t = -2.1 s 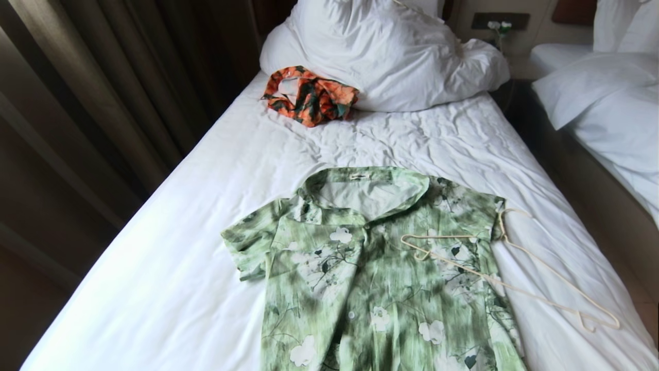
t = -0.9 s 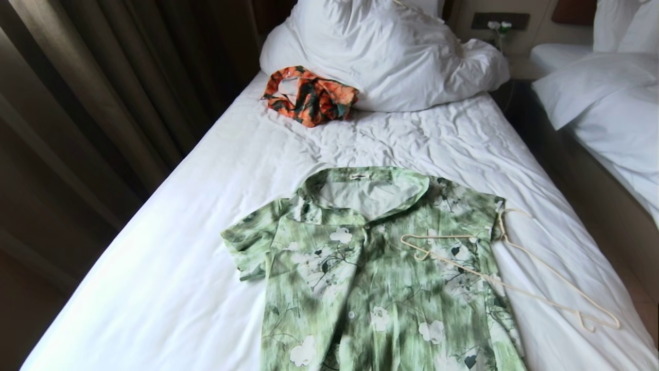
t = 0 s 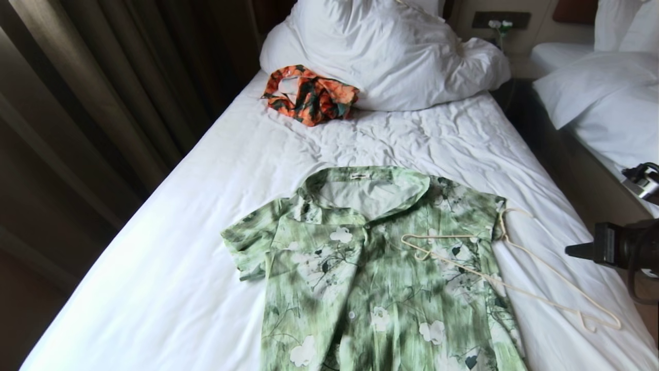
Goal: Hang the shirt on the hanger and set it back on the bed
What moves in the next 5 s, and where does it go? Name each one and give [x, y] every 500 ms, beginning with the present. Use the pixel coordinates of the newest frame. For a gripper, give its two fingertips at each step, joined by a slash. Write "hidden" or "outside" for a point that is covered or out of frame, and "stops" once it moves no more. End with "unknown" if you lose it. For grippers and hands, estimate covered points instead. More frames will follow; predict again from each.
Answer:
cream wire hanger: [512, 268] [512, 268] [512, 268] [512, 268] [512, 268] [511, 269] [513, 268] [522, 259] [531, 251] [532, 236] [516, 209]
robot's right gripper: [561, 245]/[562, 245] [556, 257]/[556, 257] [558, 252]/[568, 261] [540, 251]/[545, 262] [524, 254]/[524, 264] [510, 258]/[510, 267] [508, 262]/[508, 266] [515, 259]/[515, 260] [534, 247]/[534, 248] [551, 245]/[550, 244] [539, 219]/[538, 217]

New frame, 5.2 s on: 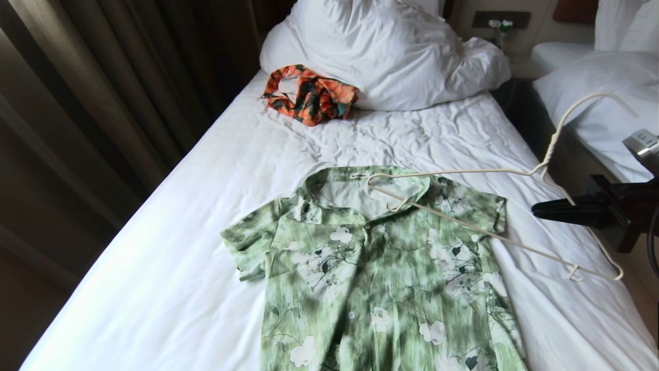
cream wire hanger: [510, 198] [521, 174] [530, 162] [528, 151] [524, 141] [517, 144] [512, 150] [510, 154] [510, 154] [511, 156] [504, 174]
robot's left gripper: outside outside outside [169, 314]/[169, 315] [296, 232]/[297, 232] [343, 215]/[347, 214] [323, 212]/[341, 208] [309, 200]/[331, 194] [309, 198]/[329, 191] [318, 192]/[319, 192] [310, 189]/[311, 189]
robot's right gripper: [529, 208]/[528, 206] [543, 190]/[541, 187] [552, 181]/[551, 178] [554, 158]/[553, 156] [544, 160]/[543, 158] [538, 162]/[537, 161] [530, 167]/[529, 165] [528, 171]/[528, 169] [528, 170]/[527, 169] [528, 172]/[528, 170] [521, 182]/[520, 180]

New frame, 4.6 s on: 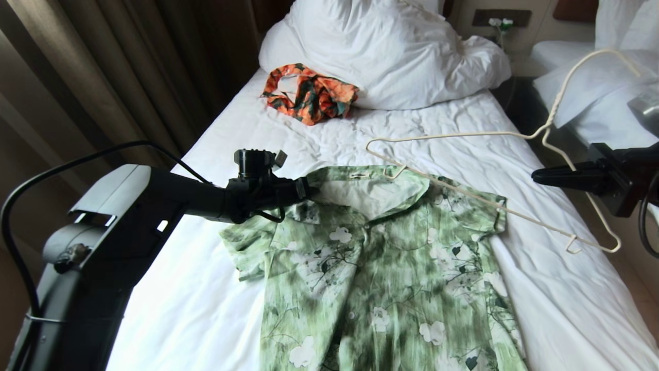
green floral shirt: [381, 272] [380, 271] [381, 270] [382, 270] [384, 271] [385, 270] [387, 267] [386, 267] [387, 264] [382, 261] [372, 260]
cream wire hanger: [511, 157] [502, 178] [490, 189] [477, 194] [460, 196] [444, 188] [441, 182] [442, 185] [427, 182] [409, 176] [401, 164]
robot's left gripper: [317, 191]/[318, 190] [307, 190]/[308, 190] [312, 177]/[314, 177] [336, 175]/[338, 174] [353, 175]/[354, 175] [369, 172]/[371, 172] [379, 153]/[380, 152] [362, 149]/[363, 149] [425, 153]/[427, 153] [450, 167]/[453, 167] [464, 181]/[468, 181]
robot's right gripper: [528, 173]/[527, 171] [519, 186]/[519, 185] [512, 199]/[511, 198] [491, 201]/[491, 200] [473, 200]/[473, 198] [459, 193]/[459, 191] [457, 186]/[456, 184] [461, 193]/[461, 191] [446, 192]/[445, 190] [432, 195]/[431, 193] [435, 189]/[434, 186]

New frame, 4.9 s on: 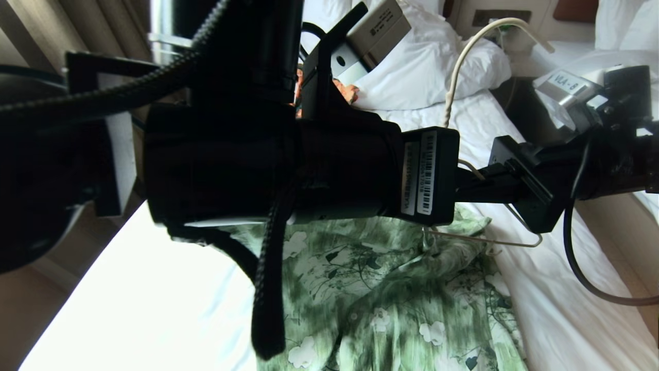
green floral shirt: [375, 261] [364, 258] [356, 253] [348, 246] [343, 245] [337, 253] [329, 263] [319, 273] [318, 278] [319, 275] [308, 285]
cream wire hanger: [404, 165] [394, 162] [389, 159] [385, 158] [382, 161] [376, 174] [370, 190] [363, 204] [364, 208] [368, 208] [367, 218]
robot's left gripper: [460, 178]/[463, 178] [465, 187]/[513, 195] [421, 259]/[508, 304] [297, 274]/[336, 312] [99, 187]/[99, 188] [142, 122]/[152, 151] [229, 141]/[269, 224] [303, 125]/[377, 210] [333, 164]/[407, 258] [345, 176]/[400, 245] [367, 206]/[374, 214]
robot's right gripper: [434, 189]/[433, 186] [434, 194]/[433, 191] [430, 180]/[429, 177] [428, 169]/[427, 166] [437, 181]/[436, 178] [421, 216]/[420, 212] [418, 228]/[416, 223] [423, 239]/[421, 233] [426, 240]/[424, 234] [433, 240]/[431, 234] [434, 231]/[432, 225]

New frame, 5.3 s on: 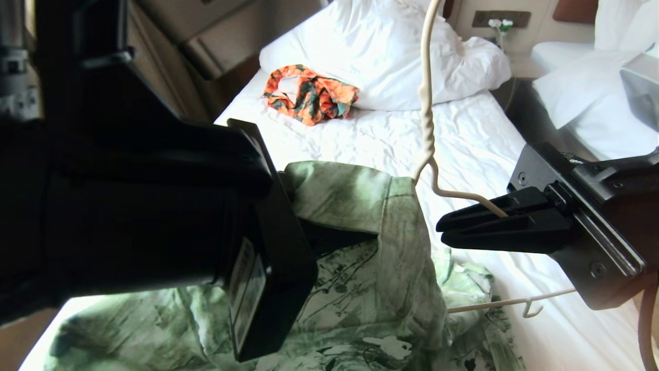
green floral shirt: [299, 294] [300, 291] [300, 285] [289, 274] [276, 263] [274, 282] [280, 303] [293, 304] [285, 288] [283, 273] [283, 259]
cream wire hanger: [366, 227] [364, 224] [354, 212] [332, 193] [324, 185] [320, 209] [327, 235] [344, 236] [333, 211] [334, 203] [339, 201]
robot's left gripper: [367, 204]/[373, 212] [368, 199]/[373, 205] [365, 194]/[369, 198] [361, 181]/[366, 185] [356, 163]/[361, 167] [348, 191]/[353, 195] [338, 253]/[343, 260] [373, 245]/[379, 250] [367, 220]/[372, 225] [348, 176]/[353, 179] [374, 152]/[380, 154]
robot's right gripper: [433, 231]/[431, 225] [462, 267]/[429, 194] [543, 169]/[496, 112] [624, 59]/[575, 72] [570, 154]/[572, 154] [530, 140]/[531, 141] [474, 141]/[475, 142] [415, 171]/[416, 172] [407, 219]/[408, 219] [403, 244]/[404, 245] [400, 258]/[421, 278]

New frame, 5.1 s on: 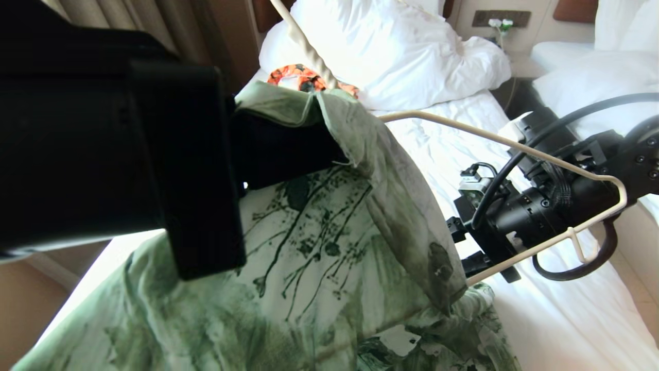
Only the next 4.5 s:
green floral shirt: [283, 258] [307, 279] [354, 283] [367, 278] [347, 278] [303, 266] [252, 249] [201, 232] [184, 229] [187, 257]
cream wire hanger: [340, 201] [388, 233] [420, 244] [414, 231] [373, 211] [309, 195] [239, 179] [169, 163] [141, 160] [140, 209]
robot's left gripper: [381, 151]/[387, 153] [408, 170]/[414, 173] [410, 175]/[416, 178] [405, 180]/[411, 182] [393, 172]/[398, 174] [385, 172]/[390, 174] [344, 148]/[349, 150] [204, 102]/[206, 103] [146, 92]/[146, 92] [170, 144]/[170, 145]
robot's right gripper: [399, 259]/[423, 282] [385, 268]/[423, 305] [381, 273]/[429, 309] [452, 245]/[495, 279] [526, 200]/[566, 233] [540, 177]/[579, 212] [564, 147]/[579, 164] [561, 168]/[561, 168] [504, 217]/[504, 218] [462, 234]/[462, 235]

